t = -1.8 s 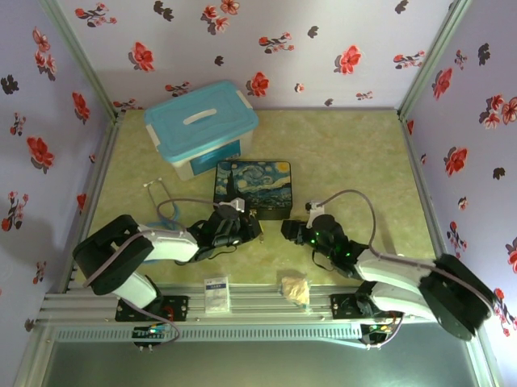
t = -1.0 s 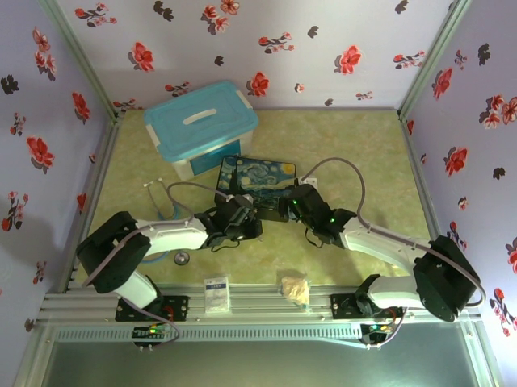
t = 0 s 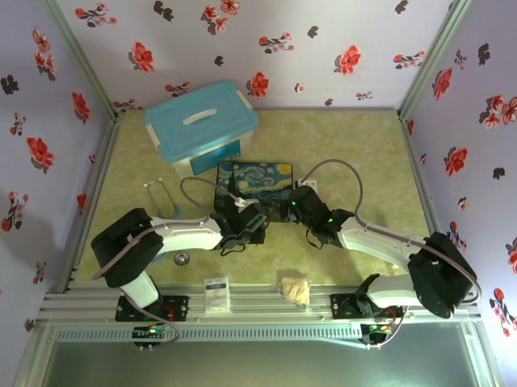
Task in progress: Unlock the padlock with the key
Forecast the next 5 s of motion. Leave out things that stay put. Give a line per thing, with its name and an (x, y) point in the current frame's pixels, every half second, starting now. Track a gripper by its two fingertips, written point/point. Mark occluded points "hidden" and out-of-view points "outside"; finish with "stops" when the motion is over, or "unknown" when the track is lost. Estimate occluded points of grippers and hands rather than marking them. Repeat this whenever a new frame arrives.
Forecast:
robot's left gripper: (254, 232)/(260, 232) (250, 236)/(256, 236) (244, 240)/(250, 241) (243, 243)/(250, 246) (248, 244)/(255, 247) (238, 231)/(254, 235) (249, 238)/(257, 241) (248, 228)/(264, 232) (217, 214)/(244, 212) (212, 215)/(238, 211) (211, 218)/(235, 213)
robot's right gripper: (287, 204)/(305, 203) (287, 203)/(305, 203) (287, 203)/(305, 203) (287, 203)/(304, 203) (287, 203)/(304, 203) (289, 203)/(306, 204) (288, 202)/(305, 203) (291, 204)/(312, 205) (274, 222)/(295, 219) (257, 232)/(270, 229) (251, 237)/(262, 234)

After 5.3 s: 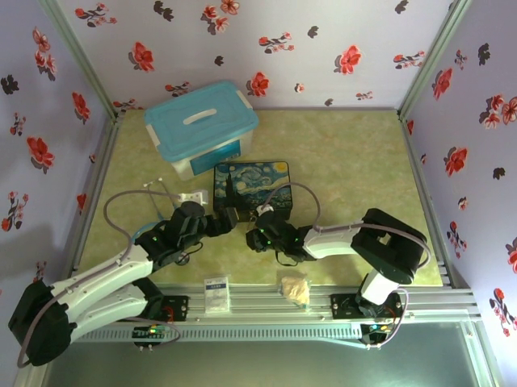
Starry Night tin box: (252, 191) (254, 191) (257, 189) (259, 186) (260, 183) (260, 181) (261, 179) (260, 178) (259, 177) (260, 177) (263, 175)
brass padlock: (253, 231) (257, 231) (256, 228) (257, 221) (258, 215) (258, 212) (265, 207) (271, 203) (283, 204) (296, 211) (302, 220)
small metal key: (251, 244) (258, 244) (254, 240) (253, 233) (254, 227) (253, 224) (260, 220) (264, 214) (277, 215) (290, 222) (297, 230)
robot's left gripper: (209, 217)/(233, 212) (198, 207)/(224, 201) (209, 194)/(232, 193) (213, 193)/(231, 193) (218, 191)/(236, 193) (221, 195)/(239, 193) (224, 192)/(235, 190) (222, 191)/(233, 190) (219, 190)/(231, 190) (214, 189)/(234, 188) (220, 187)/(242, 187)
robot's right gripper: (250, 236)/(257, 235) (256, 236)/(258, 236) (253, 232)/(255, 232) (255, 226)/(256, 227) (257, 218)/(258, 219) (254, 216)/(255, 217) (262, 210)/(264, 211) (266, 203)/(267, 204) (284, 207)/(286, 208) (289, 215)/(291, 216) (297, 223)/(299, 225)

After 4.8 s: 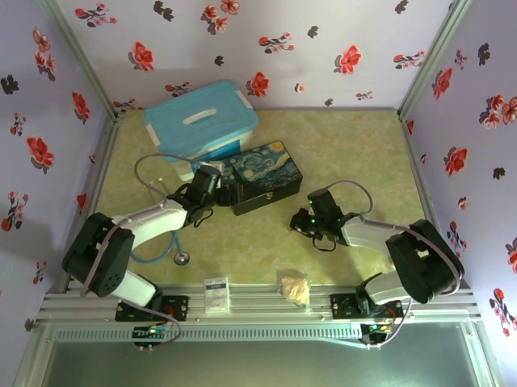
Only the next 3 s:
brass padlock: (299, 219) (308, 221) (312, 223) stops
small metal key: (293, 230) (304, 231) (312, 233) stops
robot's left gripper: (217, 189)/(238, 189) (222, 183)/(244, 182) (221, 178)/(243, 178) (190, 164)/(219, 165) (133, 195)/(165, 193) (127, 196)/(154, 188) (138, 178)/(166, 174)
robot's right gripper: (293, 224)/(295, 225) (304, 225)/(309, 227) (310, 224)/(320, 227) (322, 194)/(351, 199) (358, 192)/(388, 199) (360, 181)/(388, 189) (350, 178)/(377, 184)

